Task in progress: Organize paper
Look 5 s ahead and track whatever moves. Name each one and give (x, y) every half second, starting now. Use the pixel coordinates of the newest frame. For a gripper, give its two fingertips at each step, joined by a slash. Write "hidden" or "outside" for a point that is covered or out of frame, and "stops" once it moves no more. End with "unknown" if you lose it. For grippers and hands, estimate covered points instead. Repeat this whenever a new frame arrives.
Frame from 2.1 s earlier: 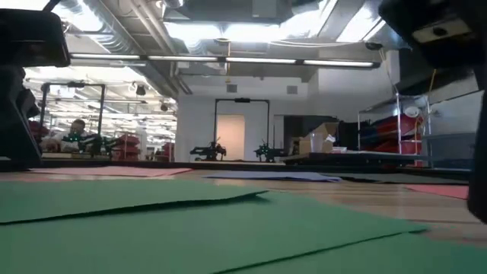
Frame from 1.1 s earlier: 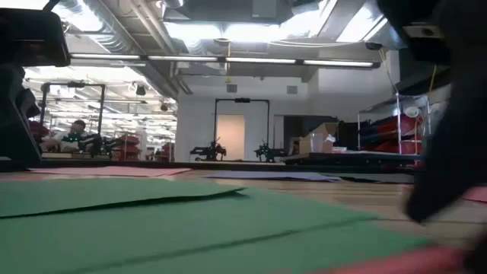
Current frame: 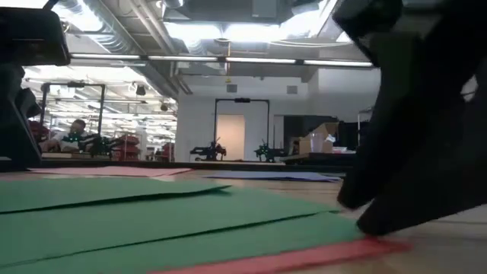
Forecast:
red paper sheet: (198, 252) (202, 252) (202, 252) (184, 228) (167, 204) (175, 222) (181, 191) (152, 126) (168, 127) (265, 227) (304, 266)
green paper sheet: (186, 242) (190, 243) (190, 243) hidden hidden (156, 232) hidden hidden (179, 128) (247, 220) (274, 257)
green paper sheet: (135, 220) (137, 220) (137, 220) hidden hidden (133, 220) (133, 220) hidden hidden (160, 227) (160, 227)
left gripper: (32, 167)/(40, 161) (32, 167)/(40, 161) (21, 177)/(32, 171) (20, 178)/(31, 173) (19, 180)/(30, 175) (27, 188)/(38, 183) (32, 191)/(43, 186) stops
right gripper: (345, 206)/(365, 231) (401, 205)/(468, 253) (362, 204)/(420, 256) (318, 187)/(359, 226) (275, 170)/(297, 195) (272, 170)/(292, 199) (273, 151)/(283, 166) (264, 66)/(273, 74) (315, 50)/(324, 61) (438, 175)/(440, 213) (428, 230)/(485, 272)

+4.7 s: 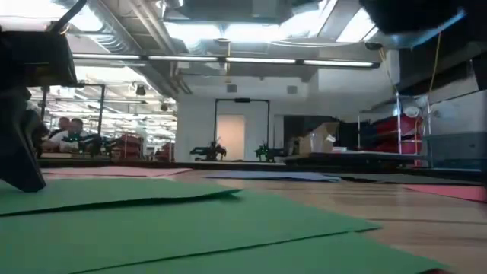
red paper sheet: (304, 266) (304, 266) (228, 251) (167, 179) (156, 158) (153, 151) (142, 132) (135, 108) (141, 91) (156, 80) (213, 94)
green paper sheet: (274, 257) (274, 257) (233, 243) (185, 176) (175, 158) (172, 151) (163, 134) (154, 112) (148, 97) (175, 95) (221, 97)
green paper sheet: (160, 227) (160, 227) (160, 227) hidden hidden hidden hidden hidden hidden hidden (68, 204)
green paper sheet: (91, 193) (91, 193) (91, 193) hidden hidden hidden hidden hidden hidden hidden (68, 186)
right gripper: (485, 225)/(485, 272) (389, 234)/(485, 272) (336, 226)/(391, 265) (289, 145)/(318, 164) (254, 118)/(269, 134) (228, 107)/(235, 123) (214, 88)/(220, 101) (209, 72)/(215, 81) outside outside outside

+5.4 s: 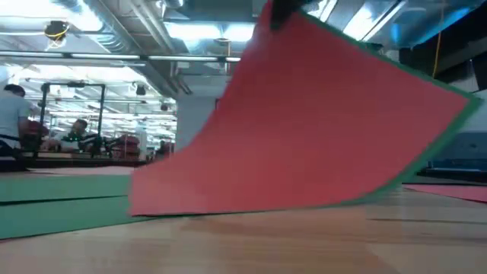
red paper sheet: (304, 133) (289, 171) (268, 200) (239, 216) (209, 227) (209, 227) (209, 227) (209, 227) (205, 227) (197, 226) (192, 225)
green paper sheet: (314, 135) (298, 172) (275, 201) (247, 217) (219, 228) (219, 228) (219, 228) (219, 228) (215, 228) (207, 227) (202, 227)
right gripper: (277, 23)/(275, 29) (295, 70)/(292, 75) (313, 99)/(309, 105) (313, 107)/(308, 113) (344, 98)/(355, 105) (399, 97)/(425, 105) (440, 128)/(453, 135) (464, 173)/(478, 190) (450, 208)/(485, 260) (407, 194)/(482, 272) (383, 192)/(469, 272)

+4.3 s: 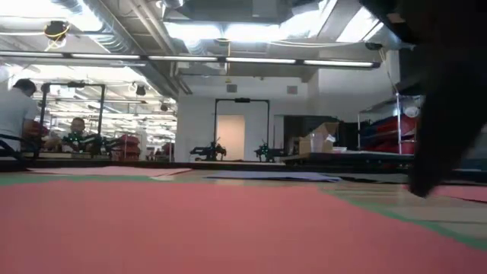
red paper sheet: (199, 227) (194, 226) (189, 224) (184, 223) (177, 221) (167, 218) (163, 215) (165, 214) stops
green paper sheet: (209, 228) (204, 227) (199, 226) (194, 225) (187, 224) (177, 220) (173, 217) (175, 216) stops
right gripper: (417, 195)/(485, 272) (393, 193)/(474, 272) (368, 190)/(461, 272) (344, 188)/(447, 272) (332, 190)/(420, 272) (348, 217)/(391, 260) (364, 229)/(387, 251) (369, 219)/(404, 250) (374, 210)/(422, 249) (384, 206)/(440, 248) (398, 205)/(458, 246)

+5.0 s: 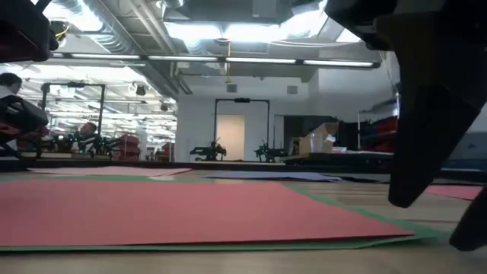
red paper sheet: (169, 213) (169, 213) (169, 213) (170, 207) (171, 190) (172, 215) (175, 216) (181, 221) (195, 175) (197, 215) (196, 228)
green paper sheet: (178, 215) (178, 215) (178, 215) (178, 210) (177, 196) (182, 218) (185, 218) (191, 224) (197, 185) (205, 218) (206, 229)
green paper sheet: hidden hidden hidden hidden (68, 213) hidden hidden hidden (80, 218) hidden hidden
right gripper: (398, 205)/(458, 246) (391, 206)/(444, 243) (383, 207)/(431, 241) (368, 204)/(410, 238) (342, 195)/(379, 233) (336, 192)/(368, 228) (374, 205)/(419, 242) (386, 217)/(441, 255) (356, 220)/(411, 265) (410, 237)/(470, 272) (434, 233)/(485, 272)

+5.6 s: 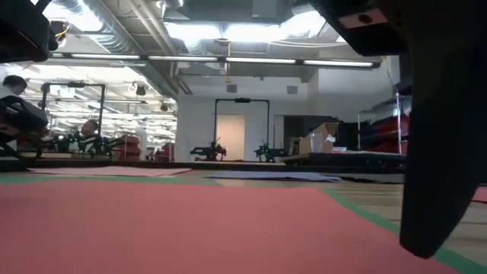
red paper sheet: (194, 228) (194, 228) (190, 226) (189, 225) (190, 225) (190, 225) (196, 195) (196, 176) (182, 218) (185, 221) (187, 221)
green paper sheet: (204, 229) (204, 229) (199, 228) (199, 227) (200, 227) (200, 228) (201, 201) (197, 185) (192, 223) (195, 225) (196, 225)
right gripper: (417, 254)/(485, 272) (320, 186)/(365, 235) (380, 218)/(445, 266) (400, 223)/(466, 268) (435, 208)/(483, 257) (421, 213)/(485, 267) (388, 225)/(450, 270) (324, 196)/(366, 238) (345, 186)/(388, 227) (405, 211)/(474, 263) (384, 205)/(454, 259)

